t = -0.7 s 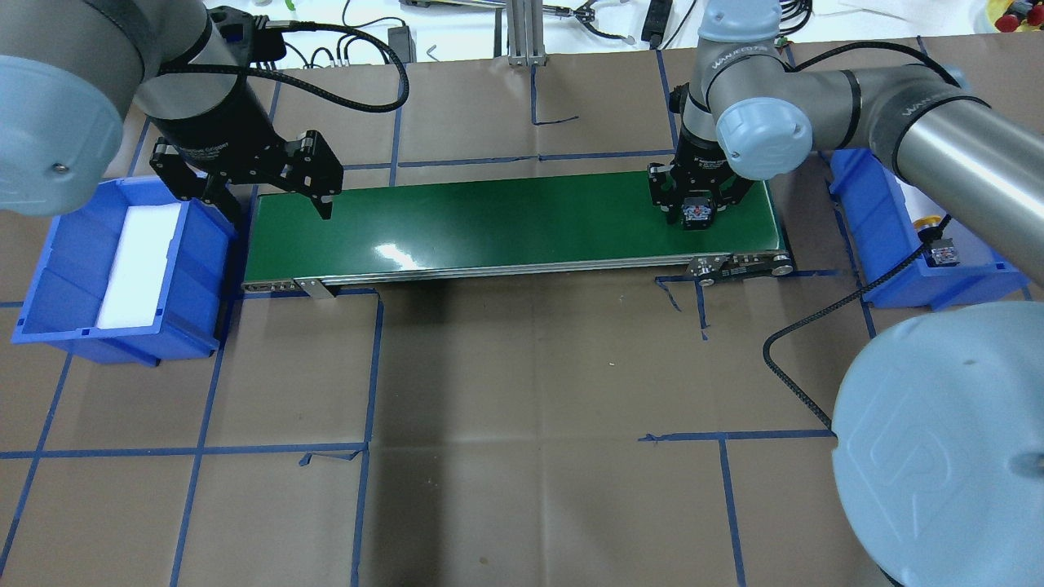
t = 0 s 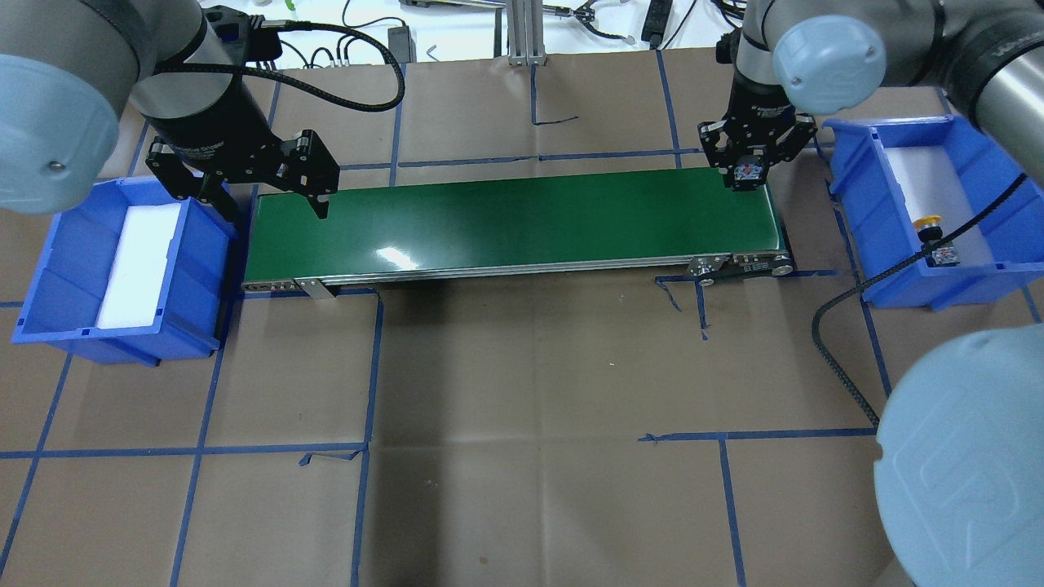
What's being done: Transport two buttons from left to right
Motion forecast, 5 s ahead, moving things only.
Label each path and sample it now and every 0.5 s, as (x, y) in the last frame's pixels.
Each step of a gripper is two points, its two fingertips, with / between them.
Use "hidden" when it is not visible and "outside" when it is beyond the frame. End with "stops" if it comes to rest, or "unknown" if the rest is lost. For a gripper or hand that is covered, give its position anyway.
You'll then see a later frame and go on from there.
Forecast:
red-capped black push button: (747, 170) (814, 167) (881, 164) (935, 164) (917, 179) stops
robot's right gripper: (760, 160)/(789, 157) (914, 114)/(946, 110) (959, 147)/(987, 142) (925, 171)/(951, 167) (909, 188)/(934, 184) (900, 187)/(936, 182) (909, 148)/(967, 139) (952, 85)/(1025, 74) (849, 94)/(931, 93) (730, 143)/(816, 139) (733, 151)/(826, 151)

